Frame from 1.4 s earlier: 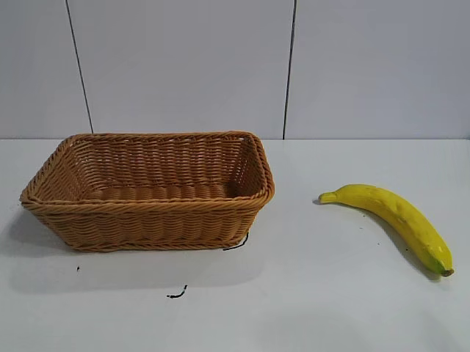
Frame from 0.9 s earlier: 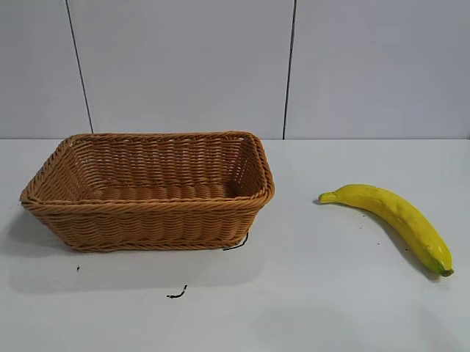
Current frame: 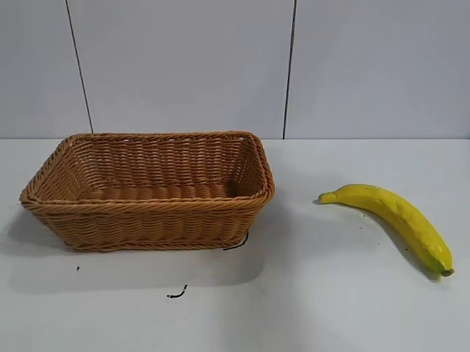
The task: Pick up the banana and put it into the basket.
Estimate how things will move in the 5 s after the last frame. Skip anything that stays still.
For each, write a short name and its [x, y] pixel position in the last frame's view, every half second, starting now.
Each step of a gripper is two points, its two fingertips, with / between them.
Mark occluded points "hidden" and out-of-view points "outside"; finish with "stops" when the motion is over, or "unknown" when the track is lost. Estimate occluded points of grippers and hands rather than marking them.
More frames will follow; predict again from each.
yellow banana: [397, 216] [397, 216] [397, 216] [397, 216] [397, 216] [399, 215] [401, 126] [363, 57] [256, 25] [197, 84] [161, 142]
black robot gripper: outside [431, 100]/[464, 95] [391, 159]/[458, 151] [381, 206]/[446, 195] [380, 232]/[431, 222] [392, 232]/[426, 222] [398, 142]/[432, 131] [360, 74]/[395, 62] [255, 46]/[288, 34] [199, 105]/[228, 93] [165, 162]/[191, 149]

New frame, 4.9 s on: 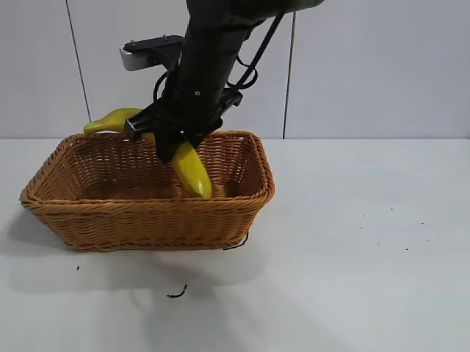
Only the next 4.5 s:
yellow banana: [161, 142] [156, 164] [148, 191] stops
black robot gripper: [164, 162]/[191, 149] [160, 148]/[201, 132] [194, 123]/[255, 106] [314, 109]/[378, 105] [389, 120]/[456, 119] [404, 136]/[469, 135] outside outside outside outside

